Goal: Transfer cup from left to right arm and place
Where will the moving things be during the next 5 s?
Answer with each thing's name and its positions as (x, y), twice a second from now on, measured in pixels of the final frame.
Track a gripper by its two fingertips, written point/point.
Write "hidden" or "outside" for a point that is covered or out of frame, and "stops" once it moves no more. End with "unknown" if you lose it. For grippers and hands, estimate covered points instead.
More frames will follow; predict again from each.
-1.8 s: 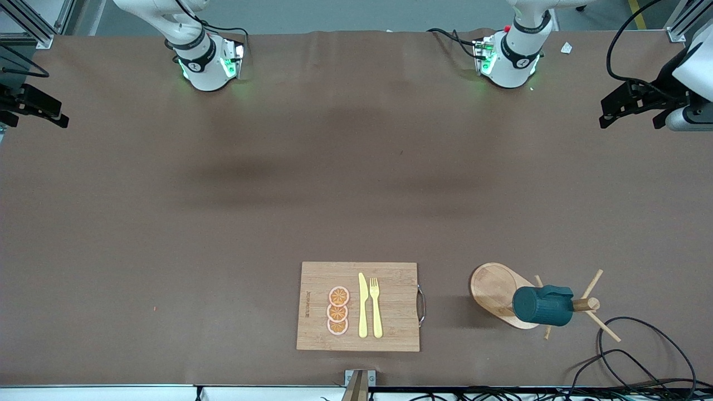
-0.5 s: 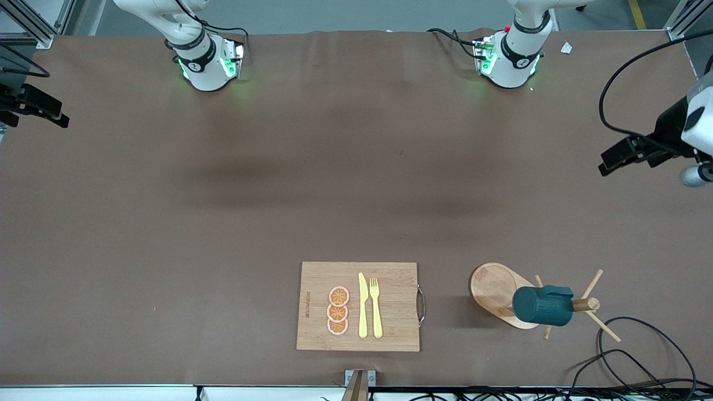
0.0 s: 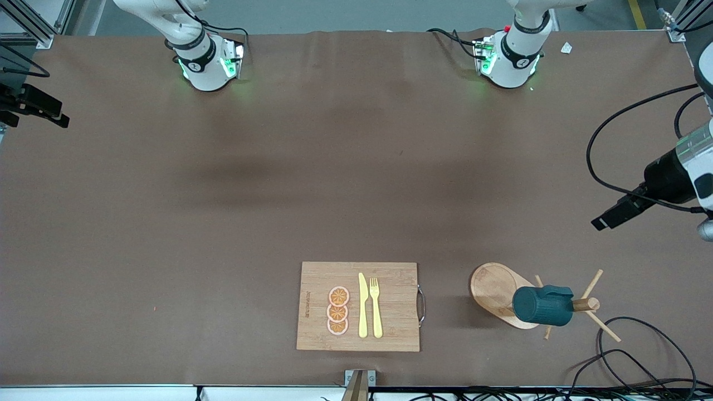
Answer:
robot's left gripper: (595, 226)/(622, 205) (583, 259)/(591, 227) (577, 283)/(574, 247) (571, 290)/(565, 257) (568, 293)/(559, 260) (566, 298)/(558, 270) (567, 300)/(560, 276) (567, 304)/(561, 283) (567, 306)/(561, 287) (562, 307)/(556, 292) (560, 306)/(556, 293)

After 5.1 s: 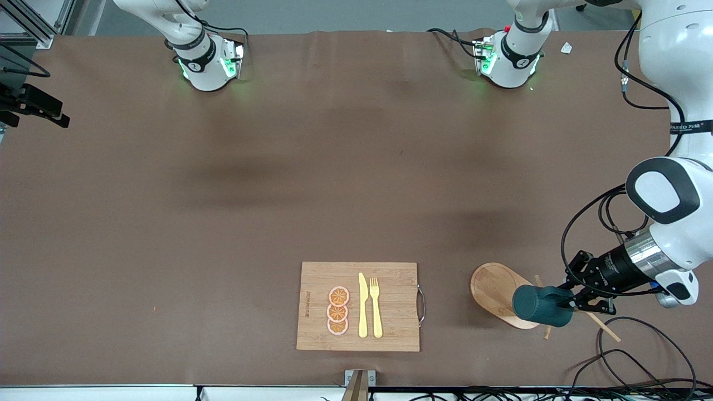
dark teal cup: (543, 305) (543, 305) (543, 305) (543, 305) (541, 306) (540, 307) (541, 309) (534, 304) (505, 292) (446, 269) (385, 239)
robot's left gripper: (561, 307)/(556, 293) (560, 311)/(554, 292) (564, 319)/(553, 287) (554, 319)/(545, 287) (546, 322)/(538, 290) (547, 322)/(539, 292) (547, 324)/(539, 294) (547, 320)/(539, 289) (514, 308)/(508, 277) (444, 283)/(449, 255) (372, 243)/(390, 223)

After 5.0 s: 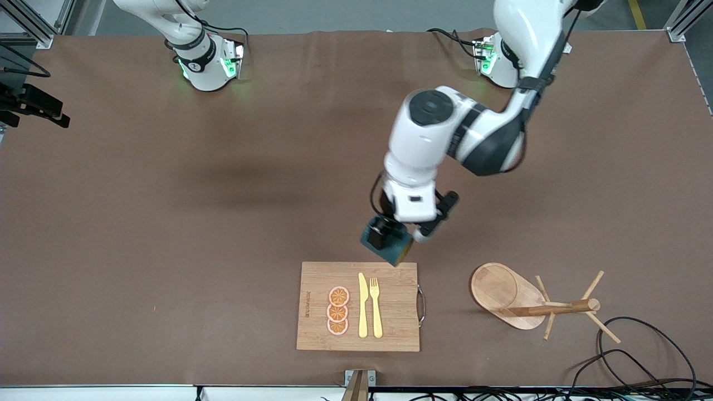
dark teal cup: (387, 241) (350, 217) (330, 201) (320, 194) stops
robot's left gripper: (376, 246)/(394, 226) (332, 211)/(356, 200) (312, 194)/(337, 187) (304, 187)/(329, 184) (309, 191)/(333, 189) (310, 192)/(333, 190) (305, 187)/(334, 185) (298, 167)/(327, 164) (304, 132)/(331, 125) (306, 104)/(335, 93) (347, 96)/(381, 77)
robot's right gripper: (19, 123)/(66, 123) (19, 124)/(66, 124) (26, 131)/(71, 132) (32, 141)/(77, 142) (34, 150)/(78, 151) (49, 172)/(91, 173) (65, 175)/(105, 176) (111, 185)/(148, 186) (179, 204)/(212, 205) (236, 204)/(266, 208) (277, 196)/(305, 199)

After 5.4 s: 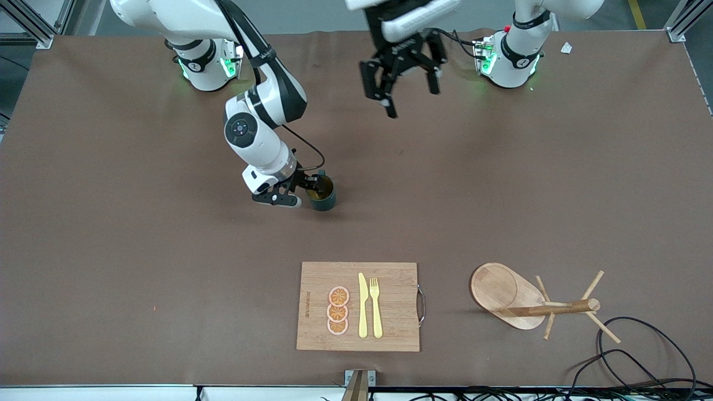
dark teal cup: (321, 192) (306, 195) (291, 198) (276, 202) (215, 212) (159, 209) (150, 205) stops
robot's left gripper: (396, 118)/(435, 96) (517, 161)/(562, 143) (572, 179)/(621, 167) (589, 170)/(640, 166) (598, 155)/(650, 149) (611, 140)/(663, 138) (601, 132)/(653, 132) (598, 131)/(650, 132) stops
robot's right gripper: (295, 189)/(321, 192) (300, 192)/(315, 192) (302, 192)/(303, 192) (260, 207)/(261, 206) (202, 221)/(202, 220) (147, 222)/(147, 221) (140, 215)/(140, 214) (144, 216)/(144, 214) (141, 220)/(143, 209) (94, 219)/(116, 189) (53, 208)/(85, 179)

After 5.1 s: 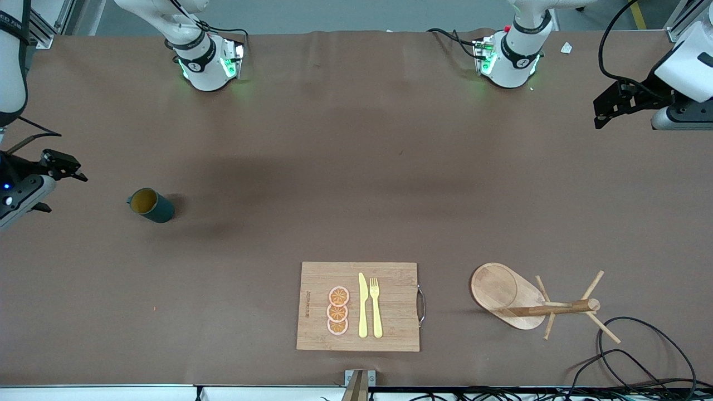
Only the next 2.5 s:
robot's right gripper: (48, 208)/(82, 179) (21, 201)/(61, 173) (39, 184)/(82, 171) (34, 162)/(78, 158) (24, 136)/(69, 135) (24, 114)/(69, 114)

